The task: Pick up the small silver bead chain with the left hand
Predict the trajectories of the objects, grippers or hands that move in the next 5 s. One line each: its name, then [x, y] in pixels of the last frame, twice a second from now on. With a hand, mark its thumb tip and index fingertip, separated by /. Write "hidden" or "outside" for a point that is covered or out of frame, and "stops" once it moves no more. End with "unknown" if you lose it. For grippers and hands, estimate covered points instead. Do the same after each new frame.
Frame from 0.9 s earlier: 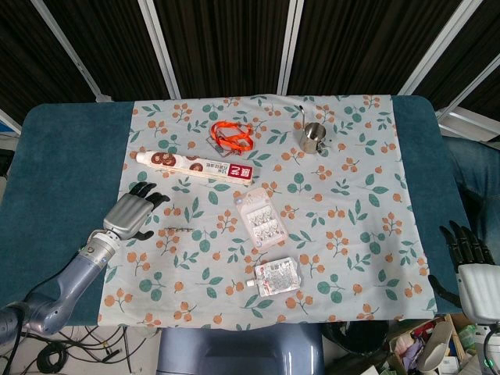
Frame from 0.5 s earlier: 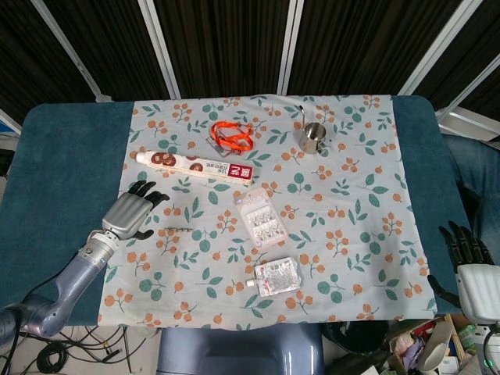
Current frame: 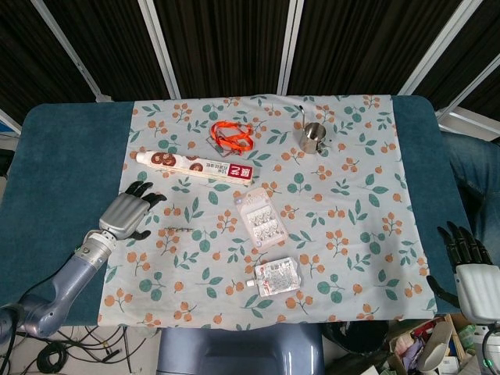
small silver bead chain: [179, 229] [179, 229] [179, 229] [179, 229] [179, 229] [179, 228] [178, 227] [178, 226] [180, 225] [181, 222] [181, 217]
left robot hand: [150, 232]/[166, 199] [151, 240]/[165, 212] [162, 243]/[173, 221] [168, 237]/[175, 223] [172, 232]/[178, 224] [171, 230]/[175, 225] [170, 230]/[173, 225] [170, 228]/[173, 223] [171, 226]/[173, 221] [173, 222]/[174, 218] [174, 217]/[175, 214]

